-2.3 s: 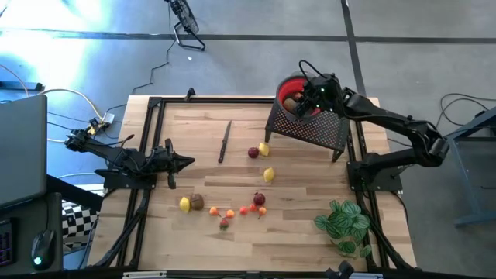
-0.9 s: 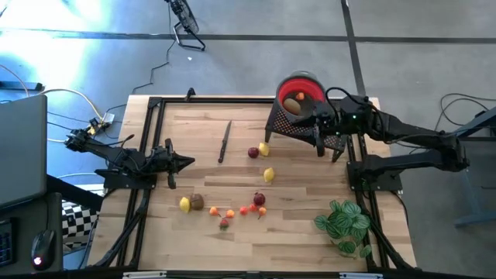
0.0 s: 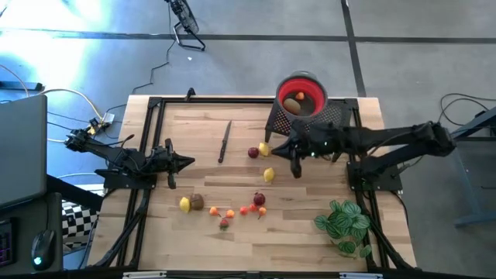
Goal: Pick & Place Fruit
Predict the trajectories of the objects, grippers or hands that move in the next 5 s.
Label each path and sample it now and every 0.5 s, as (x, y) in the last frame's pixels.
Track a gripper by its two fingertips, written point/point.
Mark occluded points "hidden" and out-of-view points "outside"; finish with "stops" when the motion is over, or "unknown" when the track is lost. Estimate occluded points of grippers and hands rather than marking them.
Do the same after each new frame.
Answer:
robot's right gripper: (272, 152)/(272, 152) (273, 162)/(273, 161) (271, 183)/(271, 183) (271, 171)/(271, 171) (268, 162)/(268, 162) (274, 148)/(274, 148) (265, 148)/(265, 148) (271, 169)/(272, 169) (269, 171)/(270, 171) (264, 177)/(275, 174) (262, 175)/(276, 173)

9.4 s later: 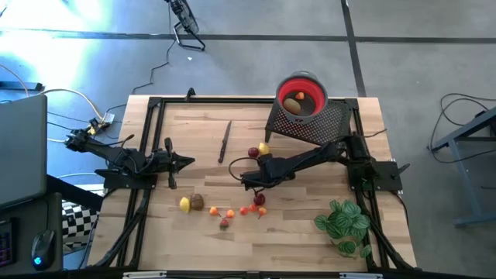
yellow lemon: hidden hidden hidden (274, 129) hidden hidden hidden hidden (308, 100) (308, 105) hidden
robot's right gripper: (263, 176)/(273, 174) (260, 170)/(270, 167) (263, 152)/(272, 149) (274, 120)/(284, 117) (289, 91)/(299, 89) (287, 90)/(297, 88) (287, 93)/(297, 91) (285, 95)/(296, 92) (288, 90)/(298, 88) (286, 100)/(293, 97) (275, 123)/(279, 121)

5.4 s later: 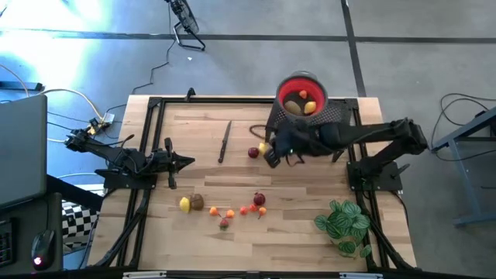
robot's right gripper: (270, 142)/(273, 140) (258, 167)/(260, 165) (254, 190)/(256, 188) (254, 192)/(257, 189) (253, 194)/(260, 186) (255, 194)/(263, 185) (251, 195)/(257, 182) (245, 192)/(250, 179) (244, 192)/(251, 180) (243, 185)/(251, 174) (243, 185)/(251, 173)

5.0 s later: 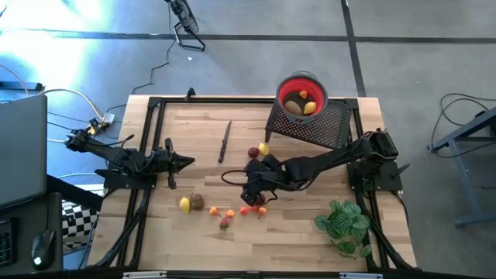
robot's right gripper: (243, 185)/(251, 173) (246, 193)/(254, 182) (251, 200)/(259, 189) (253, 203)/(261, 191) (256, 203)/(264, 192) (253, 203)/(261, 193) (251, 203)/(259, 193) (250, 203)/(259, 194) (249, 199)/(258, 190) (248, 202)/(257, 192) (251, 204)/(259, 194)

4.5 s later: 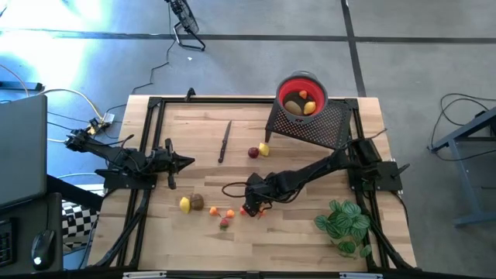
dark red plum: hidden hidden hidden hidden hidden hidden (255, 186) (257, 172) (261, 144) (268, 122) (286, 101)
robot's right gripper: (248, 202)/(257, 192) (251, 204)/(259, 194) (252, 205)/(260, 196) (253, 203)/(259, 195) (253, 203)/(259, 195) (253, 203)/(259, 195) (251, 193)/(256, 186) (254, 176)/(260, 168) (255, 148)/(261, 140) (262, 123)/(269, 117) (282, 96)/(291, 92)

